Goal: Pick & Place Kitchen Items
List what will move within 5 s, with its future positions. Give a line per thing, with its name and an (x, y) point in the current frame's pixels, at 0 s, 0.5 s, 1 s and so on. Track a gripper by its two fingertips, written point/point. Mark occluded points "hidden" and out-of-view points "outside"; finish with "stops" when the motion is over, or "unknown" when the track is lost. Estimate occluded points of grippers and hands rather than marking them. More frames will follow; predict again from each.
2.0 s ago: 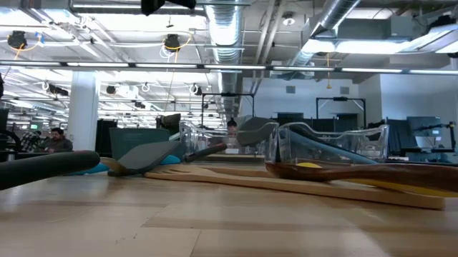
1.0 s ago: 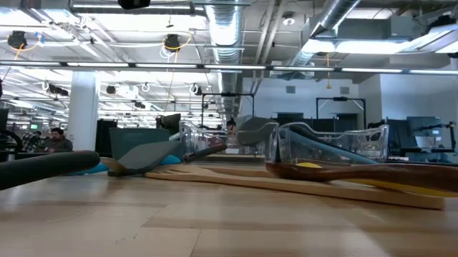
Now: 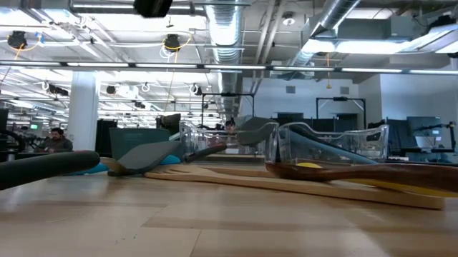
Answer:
robot's left gripper: outside outside outside outside (190, 63)/(190, 63) (72, 105)/(73, 105) (69, 113)/(86, 115) (76, 117)/(118, 118) (73, 164)/(115, 165) (65, 188)/(104, 190) (76, 190)/(94, 191)

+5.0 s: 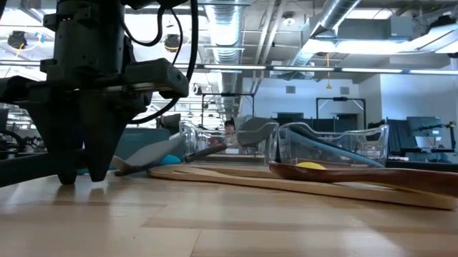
grey spatula with black handle: (88, 160) (93, 141) (125, 59) hidden hidden (235, 11) (223, 25) (218, 43) (233, 89) (233, 107) (227, 116)
robot's left gripper: (76, 190)/(94, 191) (102, 158)/(117, 156) (152, 81)/(165, 73) outside outside (240, 12)/(244, 6) (228, 31)/(232, 28) (215, 53)/(219, 52) (228, 104)/(231, 106) (228, 117)/(231, 119) (221, 124)/(223, 126)

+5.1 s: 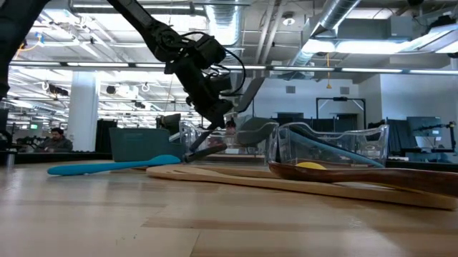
grey spatula with black handle: (226, 117) (225, 133) (226, 135) stops
robot's left gripper: (219, 124)/(222, 126) (218, 141)/(221, 143) (218, 140)/(222, 143) (219, 118)/(226, 121) (217, 58)/(226, 55) (214, 18)/(222, 10) outside outside outside outside outside

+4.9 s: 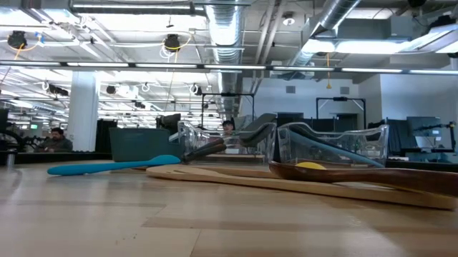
blue silicone spoon: (114, 166) (114, 166) (114, 166) (114, 166) (114, 166) (115, 166) (119, 166) (120, 166) (146, 85) hidden hidden
robot's left gripper: outside (208, 29)/(208, 29) (140, 115)/(140, 115) (146, 120)/(151, 121) (123, 142)/(135, 147) (113, 173)/(124, 178) (120, 179)/(126, 181) (125, 170)/(126, 171) (142, 97)/(143, 97) outside outside

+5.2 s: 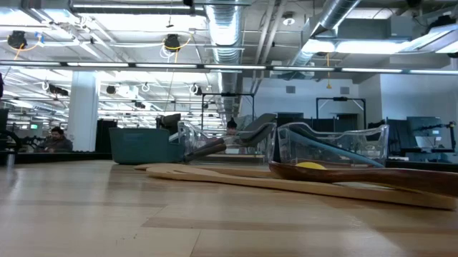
blue silicone spoon: hidden hidden hidden hidden hidden hidden hidden hidden (306, 14) (332, 21) (342, 55)
robot's right gripper: outside outside outside outside outside outside outside outside (298, 12)/(299, 15) (327, 30)/(328, 32) (340, 71)/(343, 72)

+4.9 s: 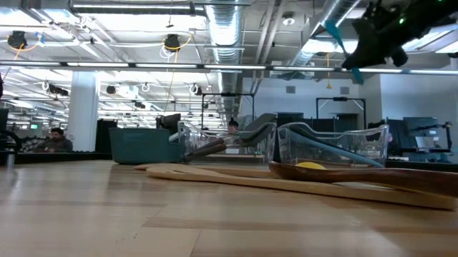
blue silicone spoon: (344, 51) (327, 81) (317, 110) (315, 125) (317, 139) stops
robot's right gripper: (343, 67)/(345, 68) (325, 95)/(327, 95) (317, 125)/(320, 125) (316, 140)/(319, 140) (318, 140)/(328, 138) (315, 118)/(326, 118) (309, 48)/(315, 58) outside outside outside outside

